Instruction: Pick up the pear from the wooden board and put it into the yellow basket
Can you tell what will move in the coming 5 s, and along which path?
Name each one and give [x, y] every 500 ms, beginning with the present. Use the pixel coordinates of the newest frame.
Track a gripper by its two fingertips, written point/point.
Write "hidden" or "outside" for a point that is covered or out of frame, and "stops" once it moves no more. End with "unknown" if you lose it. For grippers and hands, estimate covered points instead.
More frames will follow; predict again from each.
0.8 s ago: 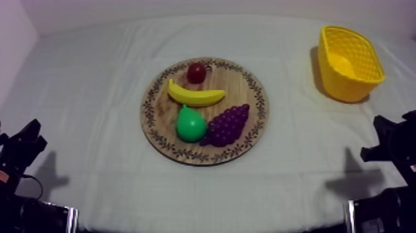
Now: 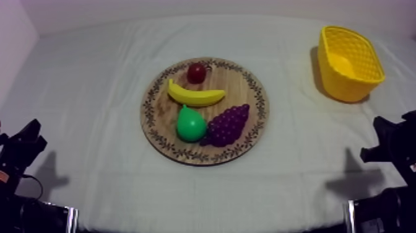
green toy pear: [191, 124] [191, 124] [191, 124] [191, 124] [191, 124] [191, 124] [191, 124] [191, 124] [191, 124] [191, 124] [197, 106]
robot's right gripper: [378, 114]/[378, 114] [378, 115]/[378, 115] [390, 93]/[390, 93] [381, 3]/[381, 3] outside [238, 29]/[238, 29] [205, 73]/[212, 70] [179, 103]/[214, 82] [176, 123]/[208, 102] [174, 133]/[205, 112] [178, 129]/[202, 114]

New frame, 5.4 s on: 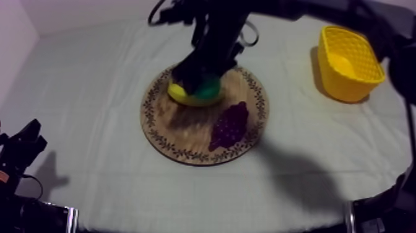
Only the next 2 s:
green toy pear: [204, 83] [254, 77] [305, 71] [342, 65] [332, 58]
robot's right gripper: [185, 94]/[210, 80] [262, 21]/[288, 17] [320, 32]/[345, 36] [323, 36]/[355, 42] [338, 27]/[350, 28]

